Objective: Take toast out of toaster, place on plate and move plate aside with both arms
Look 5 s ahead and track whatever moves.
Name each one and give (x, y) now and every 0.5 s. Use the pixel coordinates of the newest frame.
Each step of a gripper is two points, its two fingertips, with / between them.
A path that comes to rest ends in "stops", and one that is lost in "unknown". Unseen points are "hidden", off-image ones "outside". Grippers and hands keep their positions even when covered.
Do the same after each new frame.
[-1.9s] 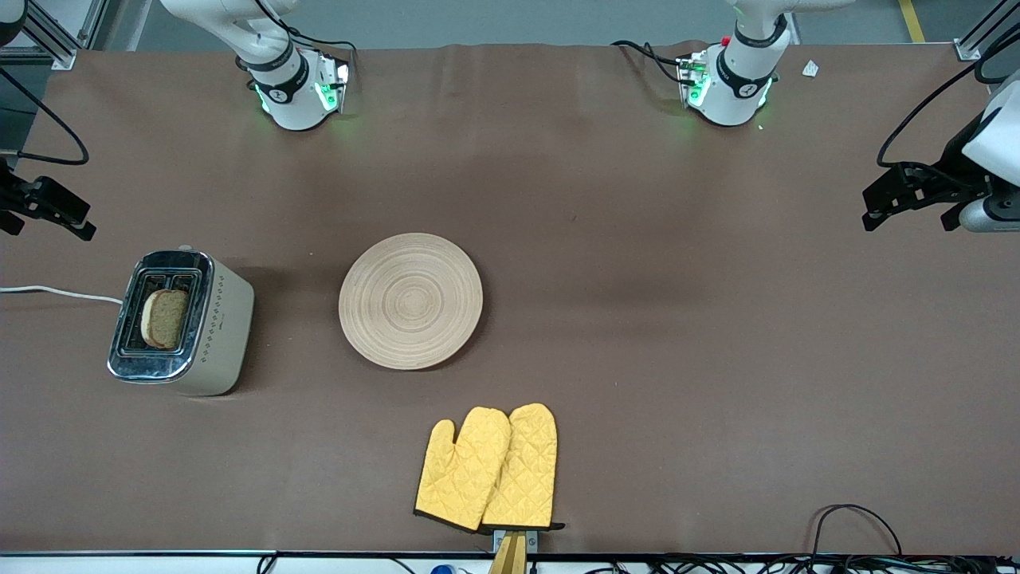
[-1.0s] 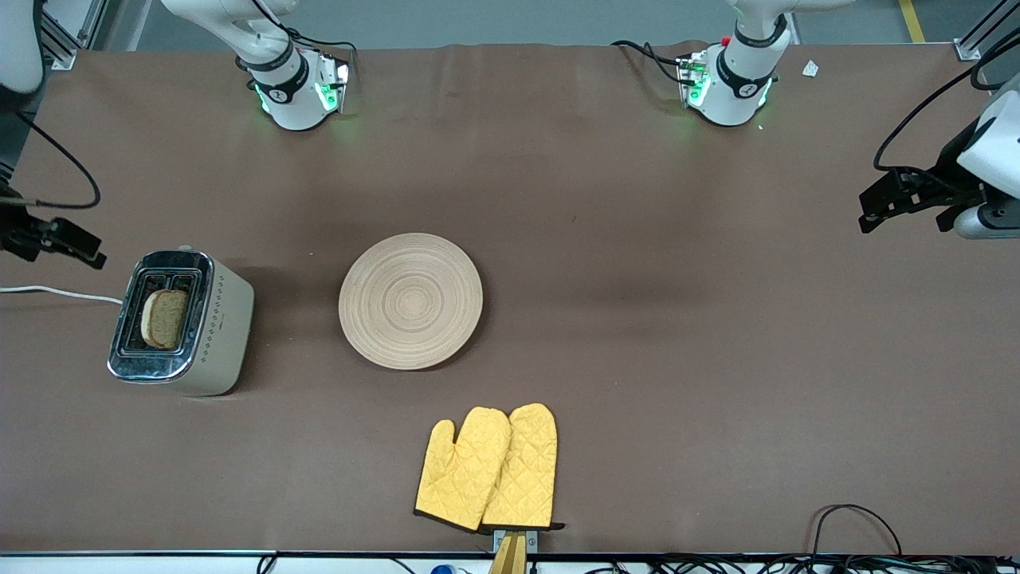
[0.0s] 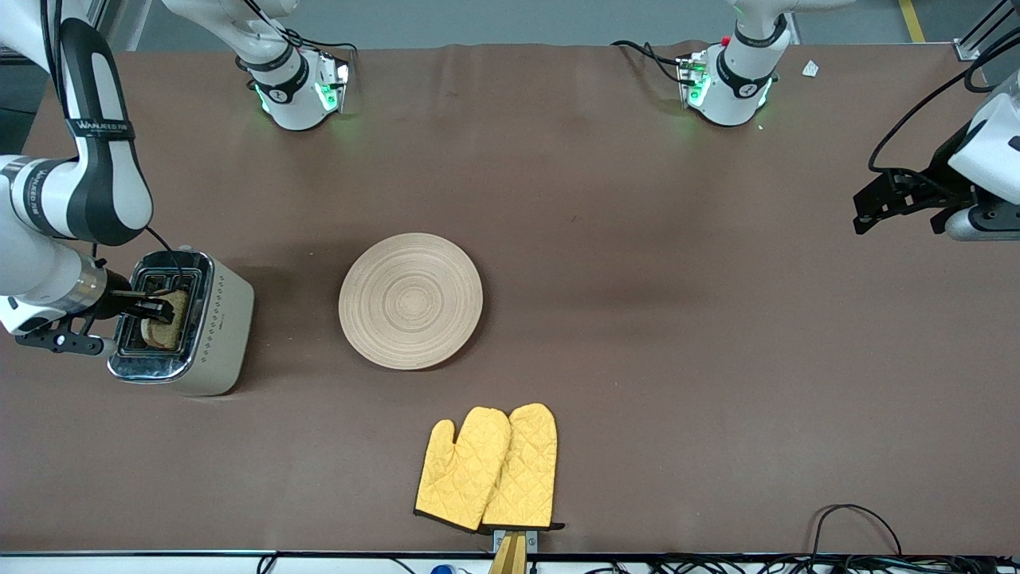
slice of toast: (163, 319) (189, 316) (215, 313) (242, 310) (268, 307) (294, 303) (321, 300) (347, 297) (373, 294) (394, 294) (412, 295)
robot's right gripper: (147, 314)/(168, 318) (156, 324)/(161, 325) (156, 324)/(161, 325) (185, 319)/(189, 320) (188, 318)/(191, 319) (197, 317)/(200, 317) (220, 312)/(223, 313) (311, 301)/(313, 301) (355, 295)/(357, 296) (381, 286)/(383, 287) (400, 291)/(402, 292)

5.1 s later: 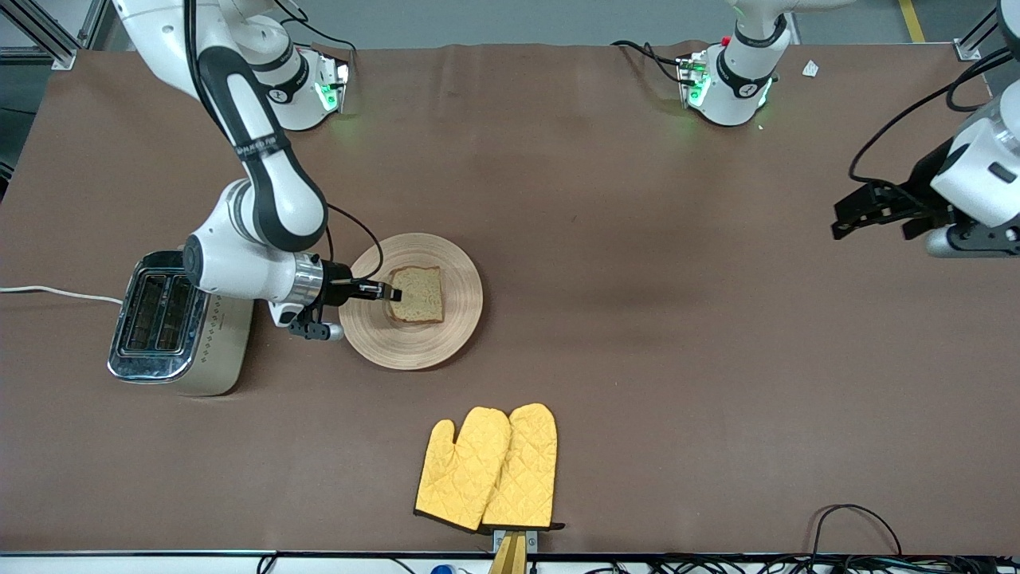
slice of toast: (416, 295) (408, 297) (400, 300) (394, 302) (396, 306) (398, 309) (461, 313) (578, 318) (696, 323) (708, 324) (704, 324)
round wooden plate: (411, 301) (411, 301) (411, 301) (412, 302) (413, 305) (415, 308) (480, 312) (600, 318) (721, 323) stops
robot's left gripper: (838, 233)/(903, 233) (728, 274)/(768, 274) (572, 301)/(604, 298) (480, 304)/(510, 300) (451, 302)/(480, 300) (460, 307)/(465, 308) (527, 329)/(531, 330) (702, 344)/(704, 346) (791, 341)/(792, 343) (783, 339)/(783, 341) (810, 347)/(819, 361)
robot's right gripper: (397, 294)/(399, 294) (354, 299)/(369, 299) (238, 307)/(281, 300) (78, 259)/(136, 255) outside/(50, 245) (23, 248)/(88, 245) (28, 248)/(94, 243) (25, 242)/(92, 238) outside/(71, 212) (9, 216)/(79, 214) (9, 216)/(80, 214)

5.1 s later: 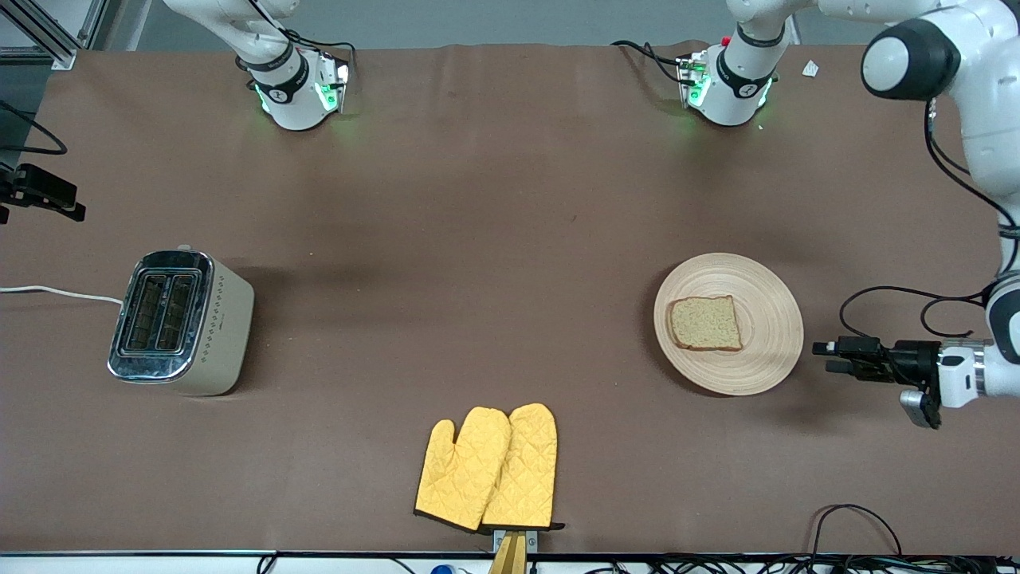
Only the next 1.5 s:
robot's left gripper: (814, 350)/(827, 367) (794, 345)/(844, 372) (851, 271)/(924, 282) (852, 231)/(924, 239)

